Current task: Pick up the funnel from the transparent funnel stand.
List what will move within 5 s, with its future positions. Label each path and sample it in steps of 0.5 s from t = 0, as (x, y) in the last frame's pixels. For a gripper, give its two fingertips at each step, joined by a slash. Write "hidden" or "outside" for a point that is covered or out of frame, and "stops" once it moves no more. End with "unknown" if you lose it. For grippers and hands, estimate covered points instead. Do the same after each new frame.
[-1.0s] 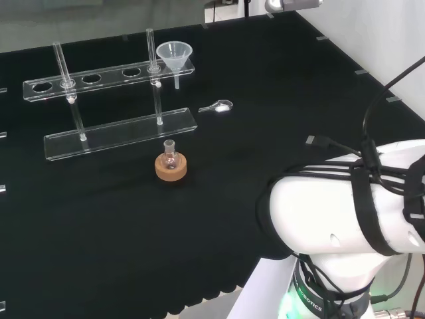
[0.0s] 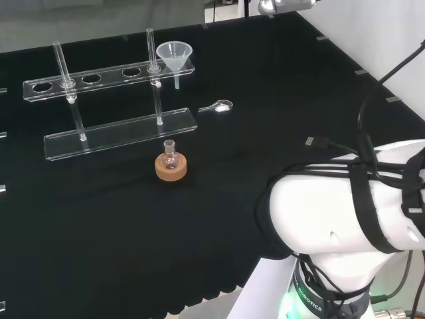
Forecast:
robot gripper: outside outside outside (171, 11)/(173, 3) (151, 29)/(154, 15) (149, 42)/(151, 24) (153, 56)/(153, 35) (156, 65)/(156, 43) (159, 69)/(158, 47) (164, 71)/(161, 49) (164, 69)/(161, 49)

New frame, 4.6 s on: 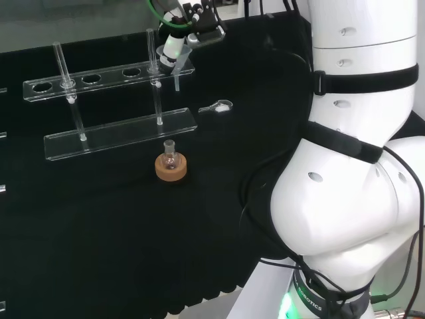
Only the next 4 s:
translucent plastic funnel: (175, 60) (175, 60) (175, 60) (175, 60) (175, 61) (177, 62) (177, 59) (175, 45) (173, 34)
robot gripper: (165, 72)/(162, 50) (163, 68)/(161, 49) (163, 65)/(160, 48) (163, 65)/(161, 48) (164, 66)/(162, 51) (165, 67)/(164, 55) (166, 66)/(165, 56) (164, 53)/(164, 44) (162, 45)/(162, 36)

